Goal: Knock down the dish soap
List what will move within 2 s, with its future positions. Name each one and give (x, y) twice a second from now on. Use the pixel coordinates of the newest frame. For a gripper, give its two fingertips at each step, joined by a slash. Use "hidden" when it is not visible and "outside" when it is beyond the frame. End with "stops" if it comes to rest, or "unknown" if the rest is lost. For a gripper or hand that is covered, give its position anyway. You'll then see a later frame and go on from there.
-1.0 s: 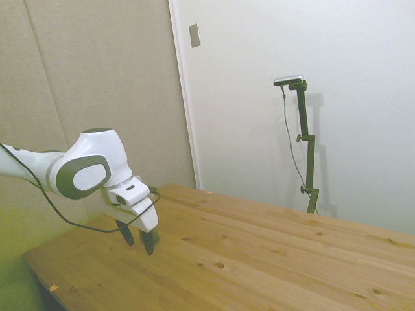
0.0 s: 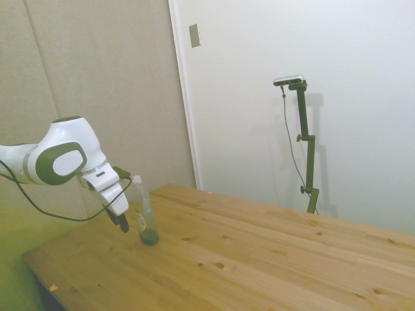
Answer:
clear dish soap bottle: (145, 214) (145, 214) (145, 214) (153, 211) (163, 207)
robot gripper: (126, 232)/(117, 225) (131, 223)/(124, 217) (137, 213)/(131, 209) (151, 206)/(146, 202) (167, 200)/(163, 196)

